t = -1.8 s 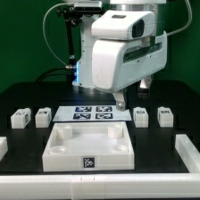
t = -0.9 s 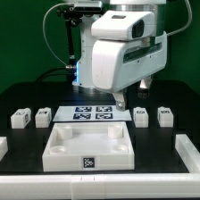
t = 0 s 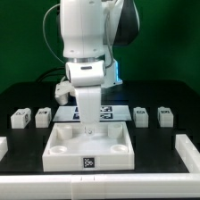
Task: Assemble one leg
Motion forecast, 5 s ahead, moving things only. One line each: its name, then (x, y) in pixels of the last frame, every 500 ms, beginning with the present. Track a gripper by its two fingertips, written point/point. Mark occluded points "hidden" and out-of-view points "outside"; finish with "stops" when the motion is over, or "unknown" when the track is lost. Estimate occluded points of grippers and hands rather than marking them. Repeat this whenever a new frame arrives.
white square tabletop: (89, 146) (89, 146) (98, 145) (106, 149) (126, 153) (140, 155) stops
gripper: (89, 133)/(87, 122) (88, 133)/(84, 126) (86, 130)/(85, 129) (93, 133)/(93, 132) (117, 141)/(117, 140) (128, 142)/(127, 140) (129, 142)/(128, 141) (130, 149)/(127, 135) (130, 149)/(127, 135) (142, 118)/(150, 108) (154, 115)/(176, 108)

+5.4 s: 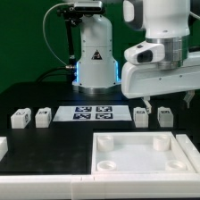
white table leg with tags: (165, 117) (165, 117) (165, 117) (166, 117) (167, 116) (166, 98) (169, 90) (174, 96) (178, 102) (179, 120) (181, 137)
gripper: (156, 112)/(183, 108) (158, 109)/(184, 107) (156, 110)/(183, 110) (160, 116)/(181, 116) (165, 116)/(177, 116) (161, 108)/(174, 108) (166, 85)/(180, 84) (156, 88)/(172, 84) (168, 84)/(186, 82) (167, 101)/(186, 98) (169, 121)/(187, 118)

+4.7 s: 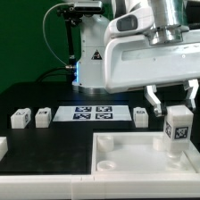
white square tabletop: (141, 155) (141, 155) (141, 155) (141, 155) (141, 155) (141, 155) (141, 155) (142, 155) (144, 154) (145, 154) (146, 155)
white table leg with tags: (178, 132) (183, 140) (183, 140) (181, 138) (179, 147) (177, 146) (177, 146) (177, 146) (178, 146) (179, 146) (182, 146)
gripper: (166, 113)/(184, 111) (172, 121)/(190, 118) (172, 121)/(190, 119) (170, 119)/(187, 117) (168, 129)/(185, 126) (158, 130)/(194, 125) (157, 130)/(195, 125) (157, 130)/(197, 123) (160, 137)/(198, 130) (169, 135)/(188, 134) (179, 133)/(190, 138)

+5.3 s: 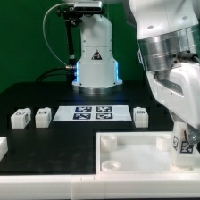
gripper: (184, 133)/(191, 139) (169, 132)/outside (163, 138)/outside (173, 136)/(192, 137) (183, 136)/(192, 141) (178, 135)/(193, 139) (162, 139)/outside (165, 142)/(194, 135) (173, 138)/(192, 139) (179, 136)/(188, 143) (171, 135)/(193, 146)

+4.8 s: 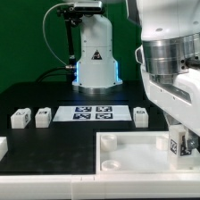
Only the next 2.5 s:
gripper: (179, 136)/(188, 143) (161, 136)/(198, 143) (163, 141)/(198, 135) (173, 139)/(191, 138) (174, 137)/(190, 141) (182, 135)/(185, 144)

